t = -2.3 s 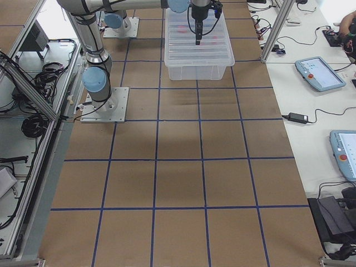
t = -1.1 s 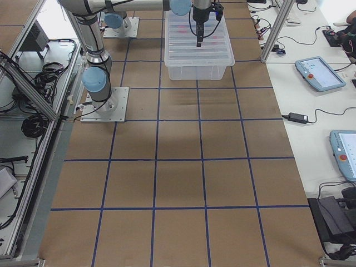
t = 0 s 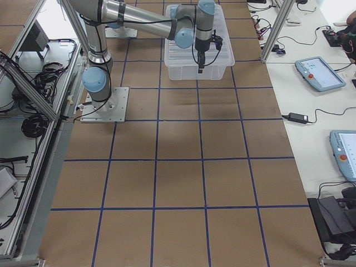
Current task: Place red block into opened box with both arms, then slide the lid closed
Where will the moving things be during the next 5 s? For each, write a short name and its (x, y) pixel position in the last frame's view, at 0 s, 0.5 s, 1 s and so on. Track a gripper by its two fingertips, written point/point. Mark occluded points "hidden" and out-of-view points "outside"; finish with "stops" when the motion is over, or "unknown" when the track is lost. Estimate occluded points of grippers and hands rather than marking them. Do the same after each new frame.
clear plastic box lid: (197, 35) (198, 41) (199, 48) (200, 52) (200, 54) stops
robot's left gripper: outside outside outside outside outside (194, 2)/(193, 5) (196, 9)/(194, 13) (192, 15)/(190, 19) (195, 11)/(194, 13) outside outside
robot's right gripper: (199, 63)/(200, 73) (200, 69)/(200, 78) (201, 80)/(200, 89) (202, 86)/(200, 95) (206, 79)/(204, 89) (209, 43)/(208, 54) (202, 34)/(201, 45) (201, 34)/(200, 45) stops

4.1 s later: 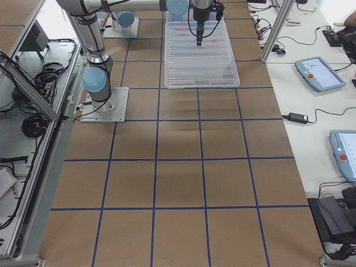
robot's left gripper: (196, 8)/(195, 10) outside outside (199, 6)/(200, 8) (197, 17)/(198, 19) (195, 23)/(195, 26) (195, 27)/(195, 29) (196, 25)/(197, 29) (201, 9)/(202, 16) outside/(199, 4) outside

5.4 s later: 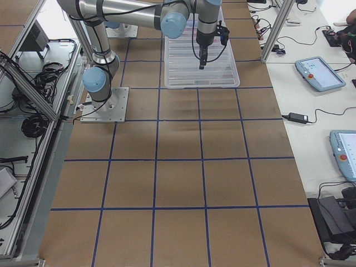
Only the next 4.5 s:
clear plastic box lid: (200, 55) (200, 55) (200, 55) (200, 51) (199, 44) (197, 37) stops
robot's right gripper: (201, 56)/(202, 68) (198, 87)/(198, 100) (194, 92)/(195, 105) (194, 87)/(195, 99) (196, 72)/(196, 83) (196, 63)/(196, 73) (199, 54)/(200, 65) (191, 33)/(193, 43) (195, 30)/(195, 41) (198, 30)/(197, 41)

